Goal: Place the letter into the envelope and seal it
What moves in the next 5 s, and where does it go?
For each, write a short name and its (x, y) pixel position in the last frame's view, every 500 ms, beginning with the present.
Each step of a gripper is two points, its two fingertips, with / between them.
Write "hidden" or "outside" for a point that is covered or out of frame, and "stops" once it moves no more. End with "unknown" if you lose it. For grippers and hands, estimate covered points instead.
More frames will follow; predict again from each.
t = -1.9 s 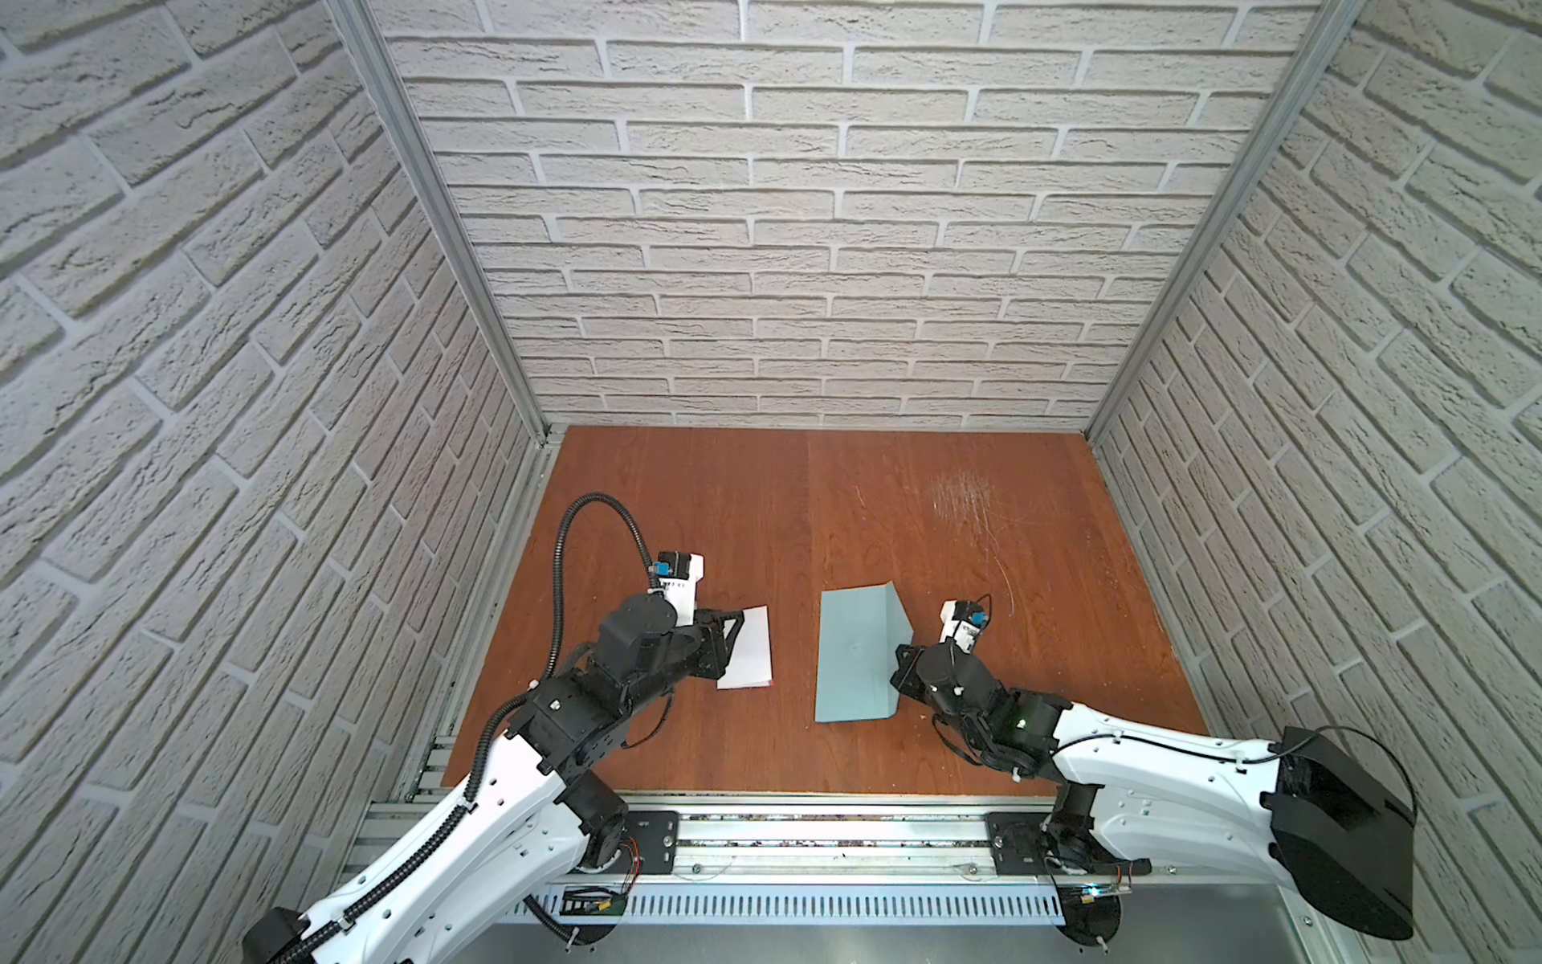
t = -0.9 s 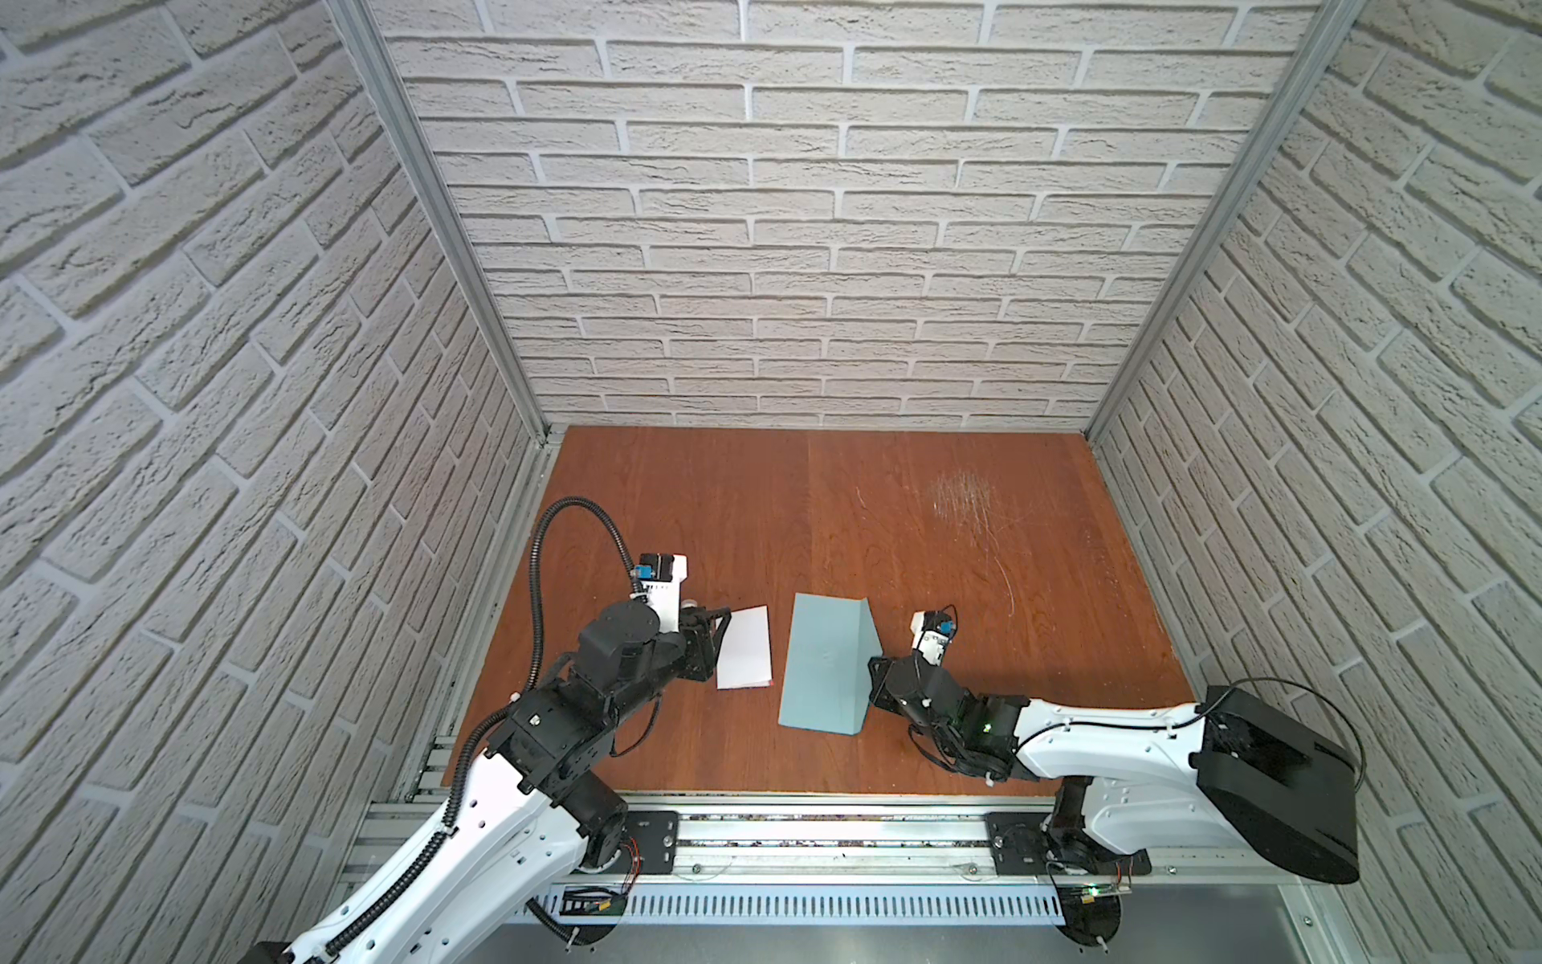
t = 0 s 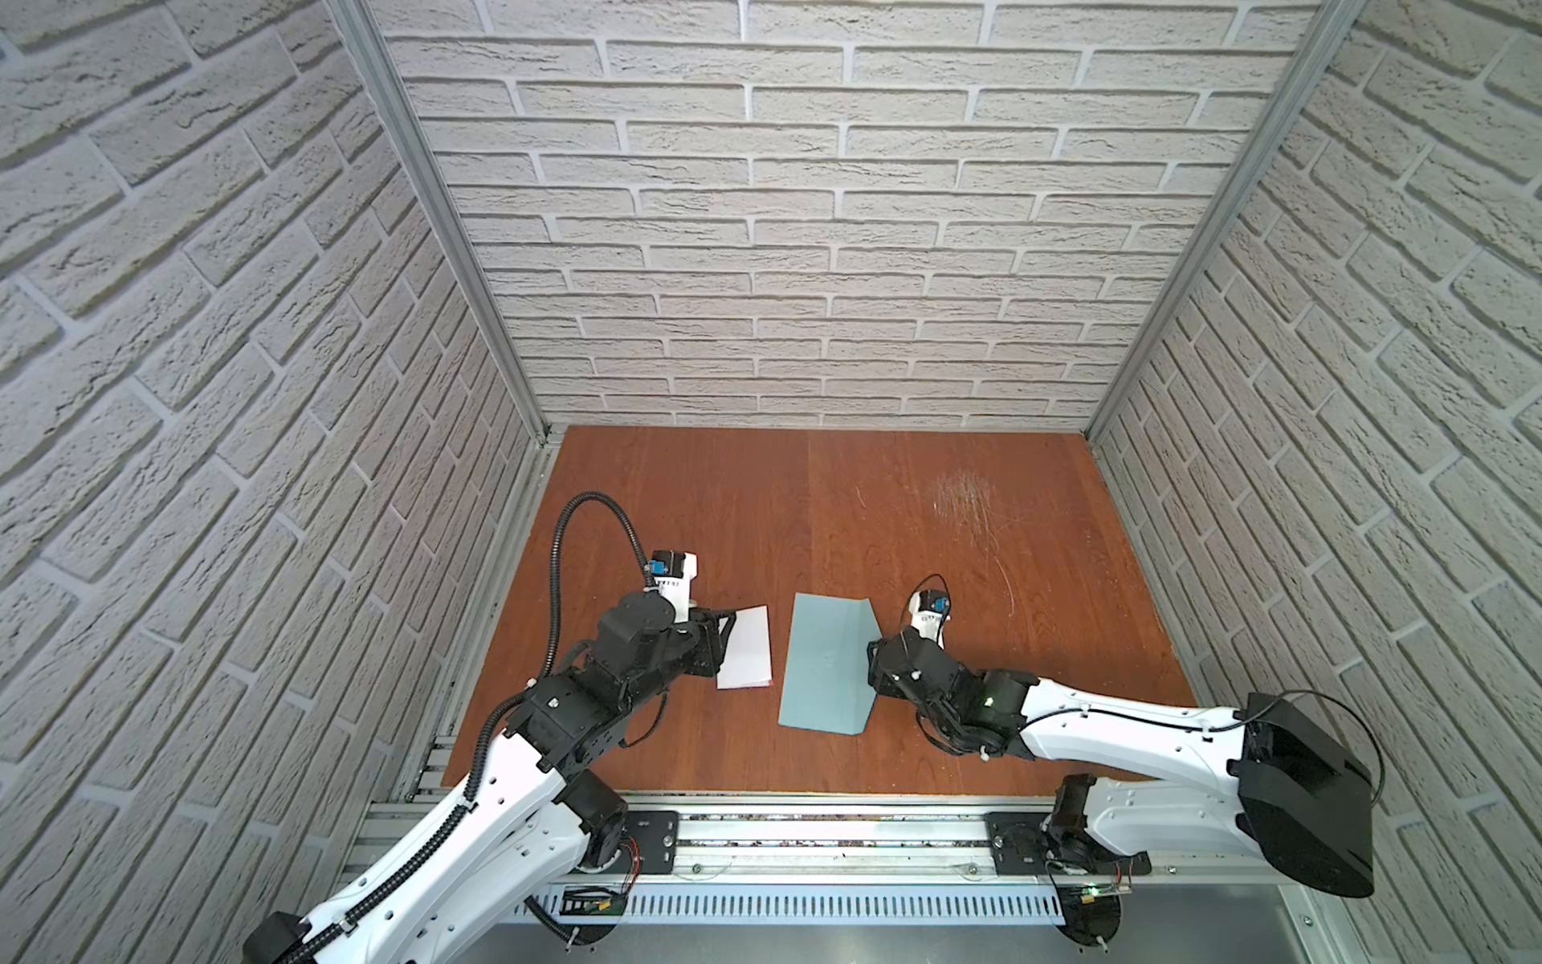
white folded letter: (744, 648) (744, 648) (744, 648) (744, 648) (740, 648) (740, 643) (744, 590) (779, 584) stops
left gripper: (735, 615)/(725, 641) (712, 609)/(706, 638) (694, 612)/(691, 641) (694, 619)/(691, 646) (694, 619)/(691, 646) (696, 622)/(691, 648) (708, 619)/(701, 646) (741, 597)/(732, 622) (764, 581)/(754, 602) (780, 569)/(770, 586) (785, 559)/(777, 572)
right gripper: (870, 646)/(870, 677) (810, 646)/(814, 671) (752, 653)/(766, 677) (747, 653)/(764, 672) (747, 653)/(759, 668) (747, 646)/(754, 656) (752, 595)/(757, 602) (790, 590)/(794, 597) (806, 590)/(811, 597) stops

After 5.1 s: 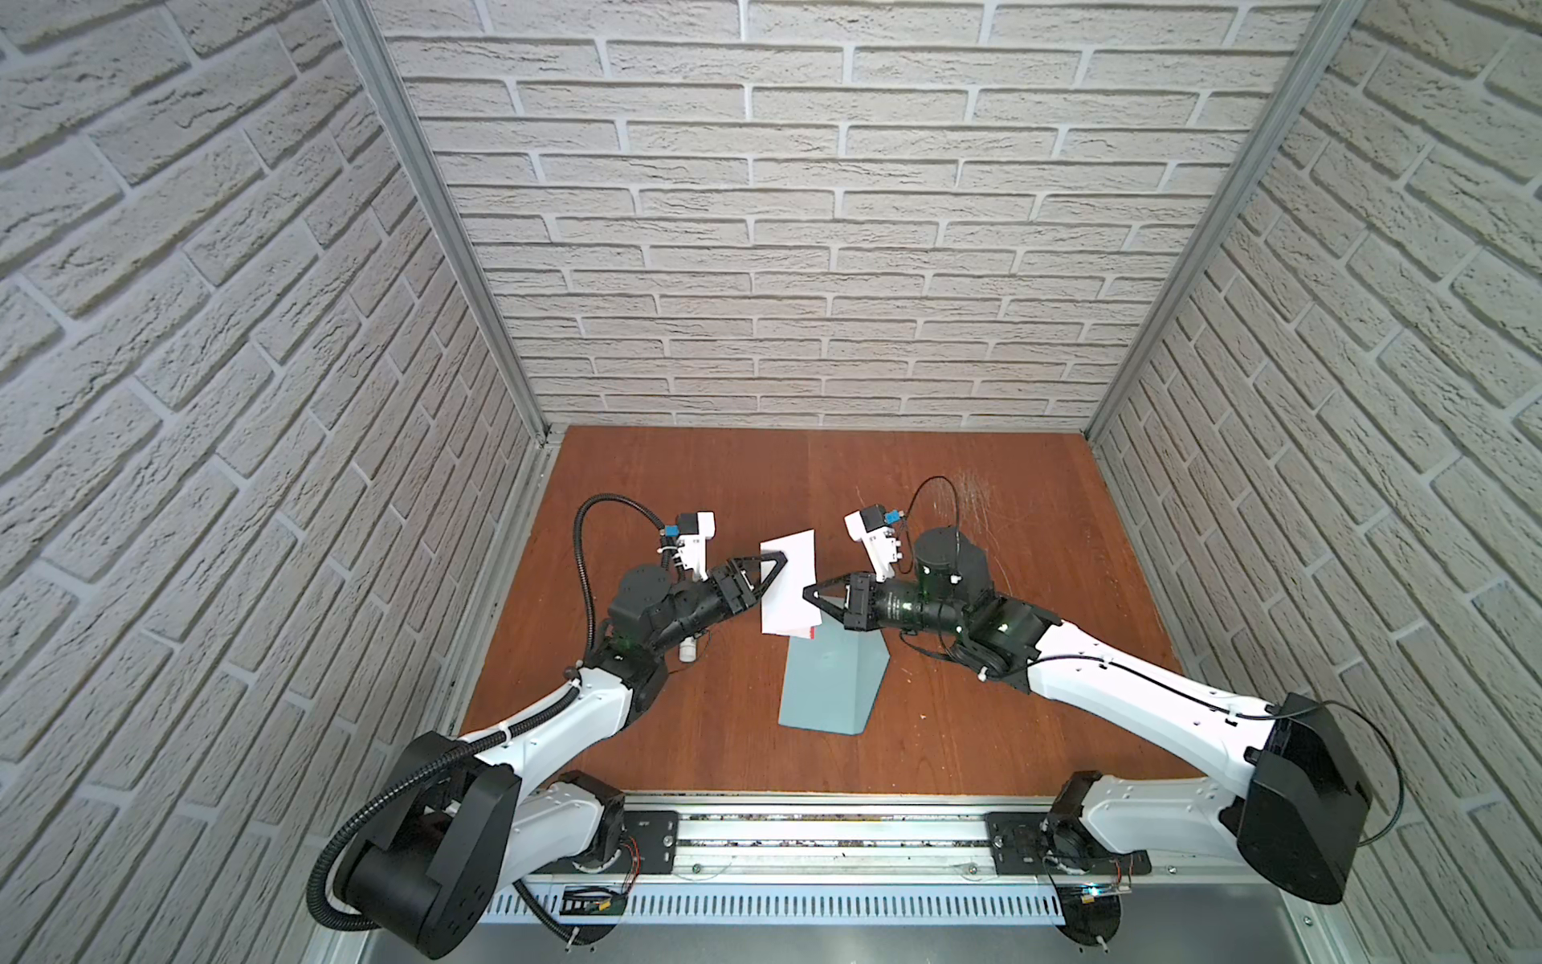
white folded letter: (788, 586) (788, 581) (785, 581) (787, 581) (788, 583) (805, 587) (814, 588) (819, 588) (882, 627) (879, 658) (874, 661)
left gripper: (785, 557)/(778, 569) (783, 554)/(778, 564) (781, 554)/(778, 564) (777, 558)/(774, 566) (778, 561)/(775, 568) (796, 563)/(793, 571) (802, 563)/(800, 573) (805, 562)/(802, 576) (776, 600)/(773, 617) (802, 627)/(798, 636) (801, 631)/(796, 639)
right gripper: (802, 590)/(807, 598) (802, 590)/(807, 598) (805, 588)/(810, 598) (803, 590)/(810, 600) (812, 592)/(827, 612) (801, 593)/(814, 613) (805, 594)/(814, 609) (814, 595)/(819, 605) (877, 634)/(882, 643) (875, 665)/(879, 672) (871, 668)/(876, 675)

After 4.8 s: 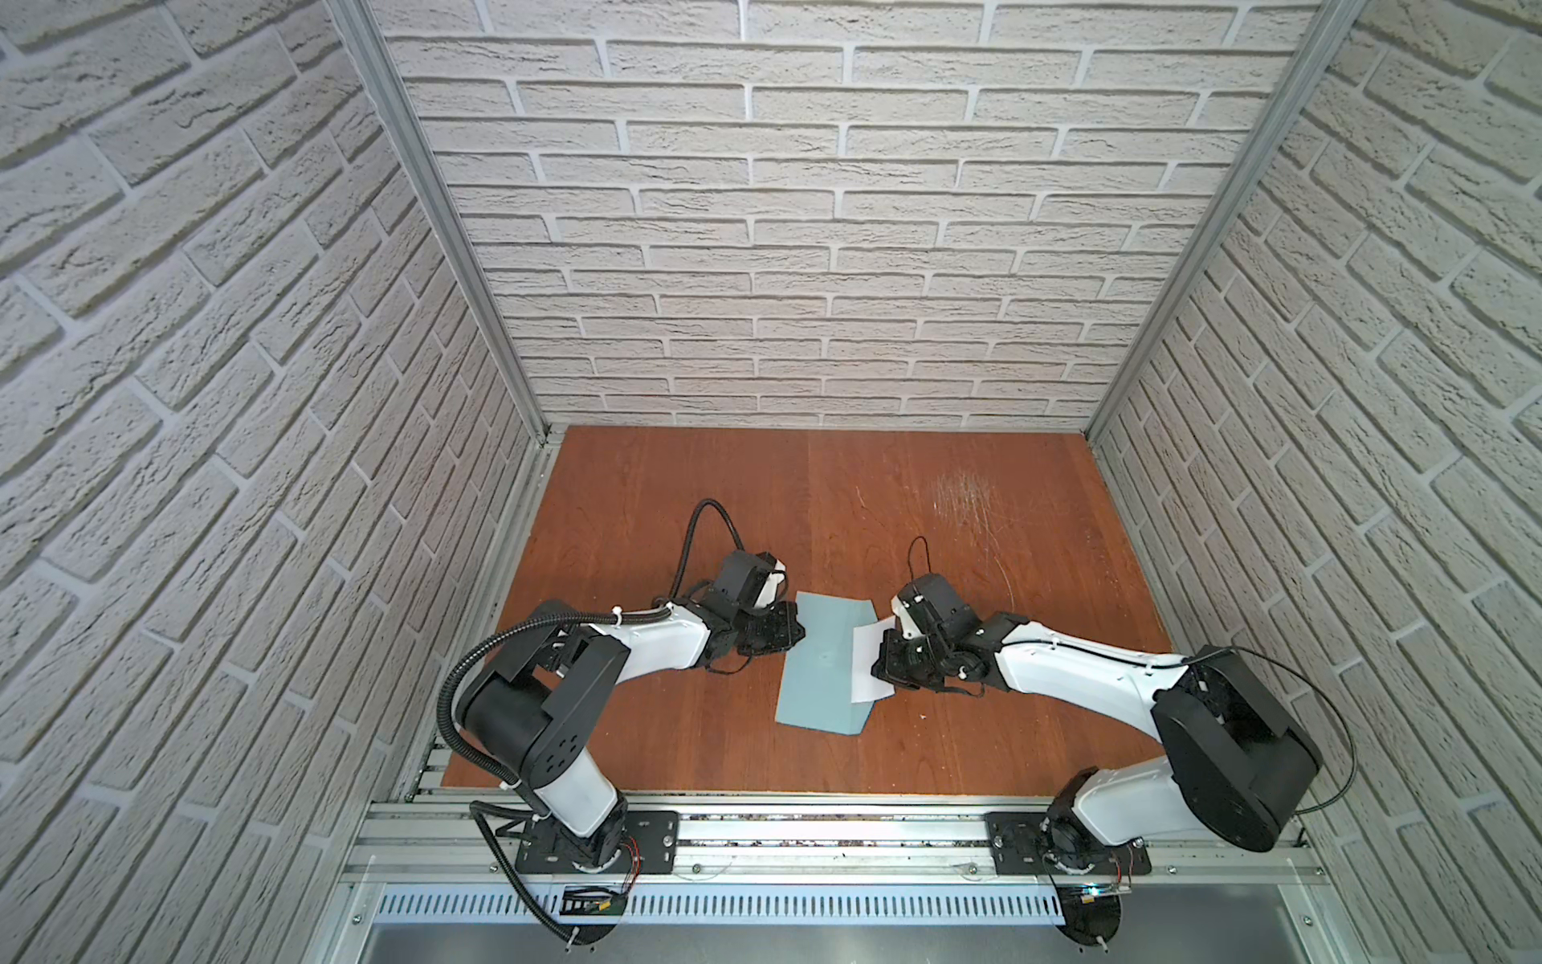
right gripper: (872, 668)/(877, 675) (870, 668)/(875, 675) (867, 668)/(872, 676) (865, 669)/(869, 677) (861, 669)/(866, 677) (853, 666)/(860, 674) stops

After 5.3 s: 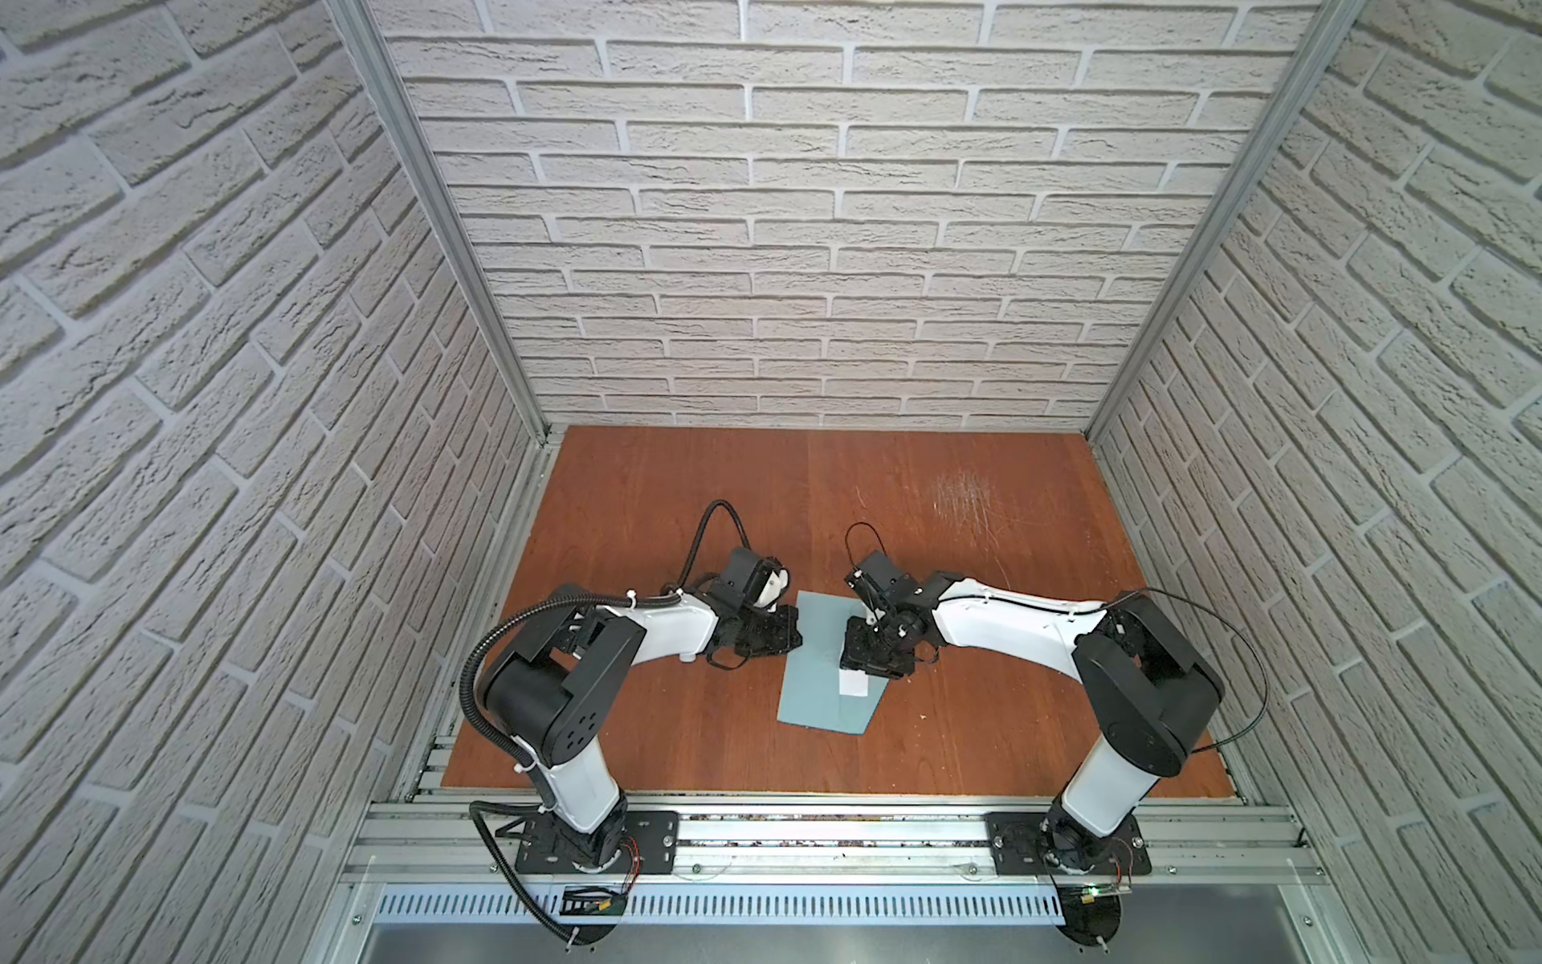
right gripper: (841, 663)/(872, 672) (846, 663)/(875, 672) (840, 659)/(873, 670) (833, 656)/(868, 668) (829, 655)/(865, 667) (826, 654)/(862, 666) (823, 653)/(860, 665) (823, 651)/(860, 663) (824, 644)/(860, 656) stops

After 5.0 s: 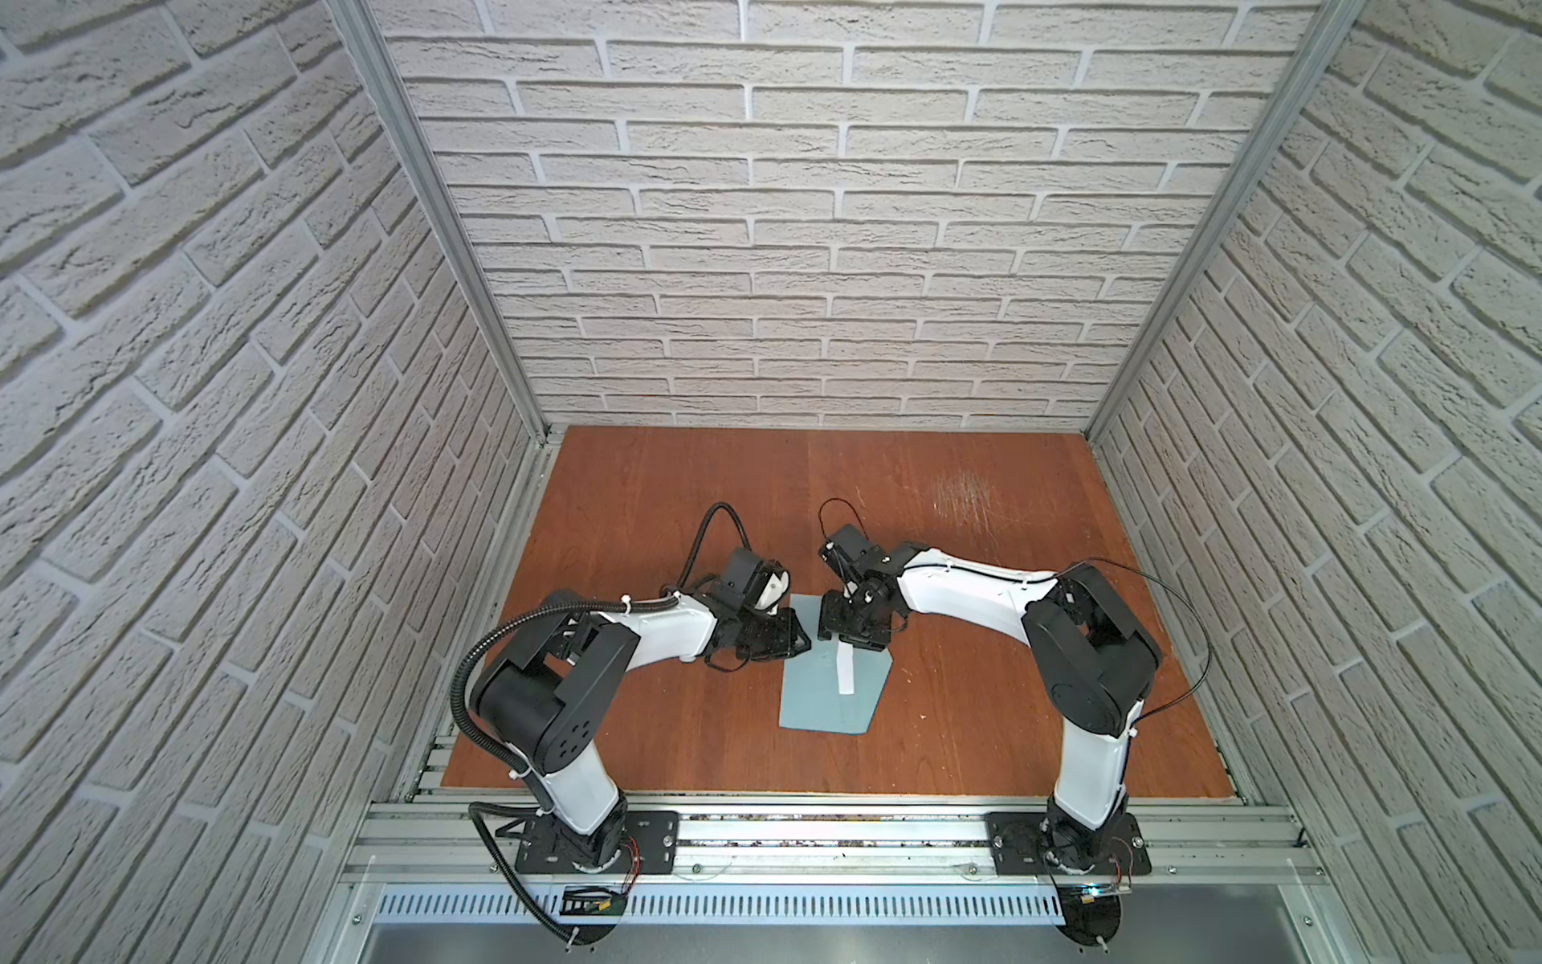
white glue stick: (689, 634) (689, 634) (689, 634) (689, 634) (689, 634) (689, 634) (685, 635) (682, 636) (754, 590) (801, 602) (817, 611)
translucent glue cap: hidden hidden hidden hidden hidden hidden hidden hidden (773, 554) (811, 577) (830, 584)
left gripper: (812, 641)/(807, 651) (780, 631)/(776, 646) (749, 621)/(744, 641) (718, 622)/(708, 642) (695, 633)/(674, 645) (703, 619)/(672, 627) (699, 622)/(672, 627) (694, 624)/(672, 627) (766, 588)/(748, 596) (818, 602)/(798, 604) (837, 607)/(817, 607)
right gripper: (819, 636)/(858, 646) (837, 622)/(866, 639) (854, 608)/(874, 633) (862, 610)/(878, 639) (855, 630)/(874, 658) (853, 634)/(872, 660) (852, 633)/(871, 660) (851, 631)/(870, 660) (846, 571)/(870, 606) (834, 562)/(860, 596) (826, 575)/(847, 605)

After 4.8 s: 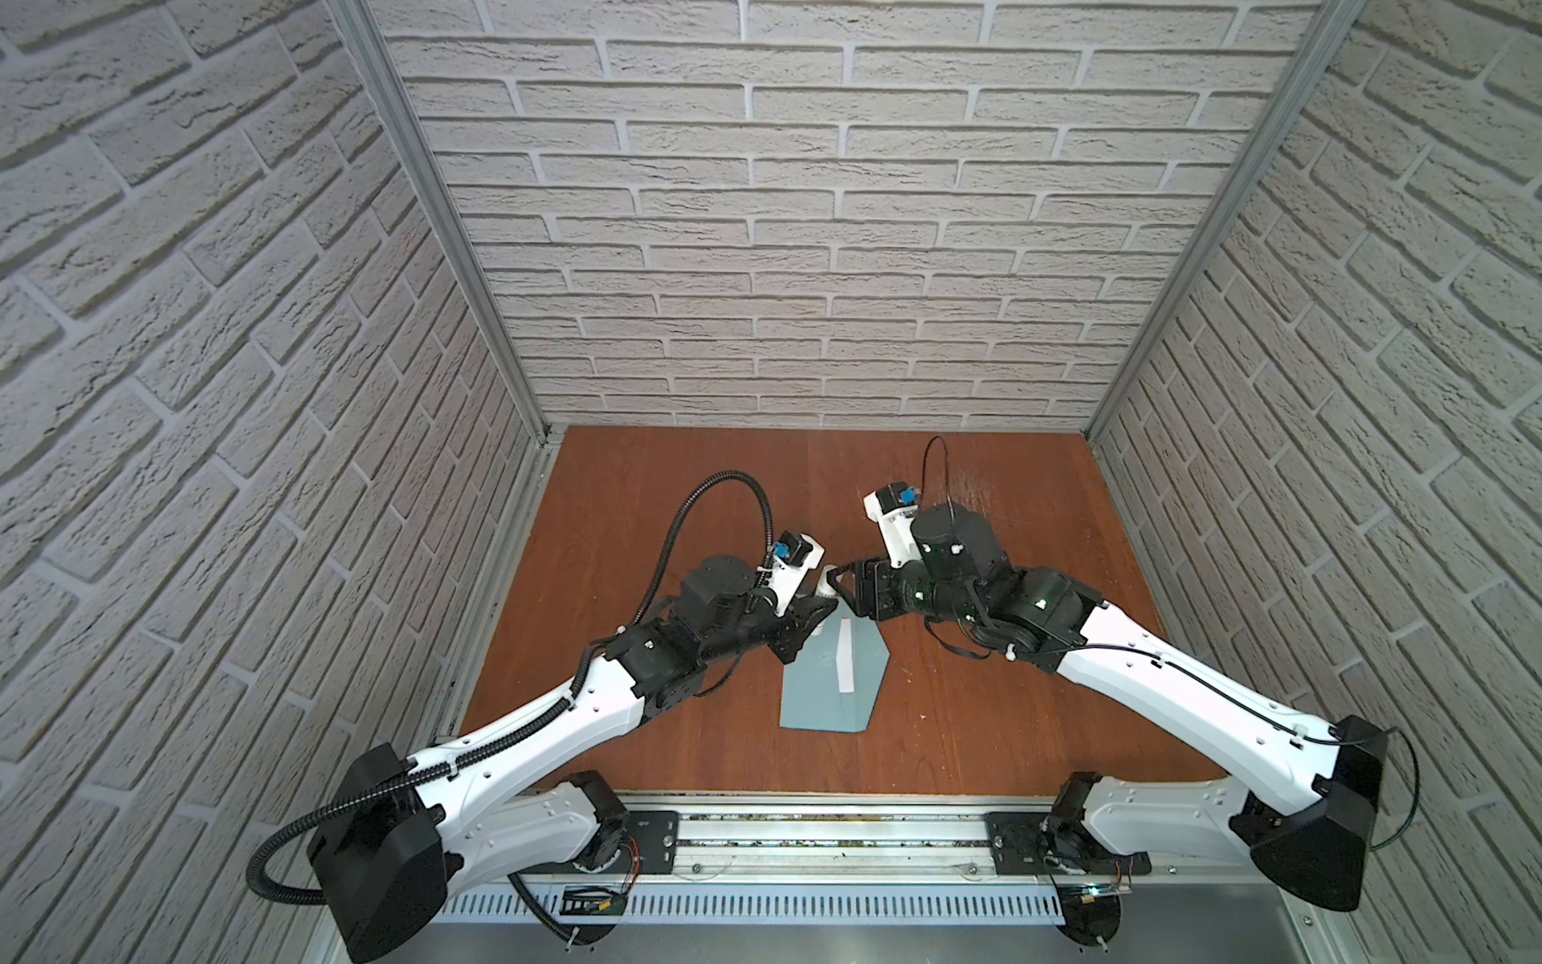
white glue stick: (814, 610) (822, 612) (823, 612) (825, 612) (828, 612) (833, 610) (838, 610) (840, 610) (839, 610) (828, 595) (813, 574)
translucent glue cap: (826, 583) (836, 586) (839, 586) (857, 562) (882, 525) hidden hidden hidden hidden hidden hidden
left gripper: (834, 605)/(814, 607) (841, 610)/(822, 607) (844, 608)/(823, 607) (844, 611)/(824, 608) (843, 616)/(826, 609) (849, 615)/(830, 608) (857, 615)/(836, 607) (859, 615)/(838, 607) (858, 615)/(836, 607) (845, 598)/(824, 594) (827, 575)/(807, 577)
right gripper: (826, 574)/(848, 605) (826, 576)/(846, 605) (831, 576)/(846, 599) (850, 552)/(862, 571) (883, 528)/(893, 546) (904, 560)/(910, 575) (902, 573)/(913, 586) (899, 578)/(915, 591) (899, 582)/(917, 596) (907, 573)/(925, 597) (918, 560)/(934, 596)

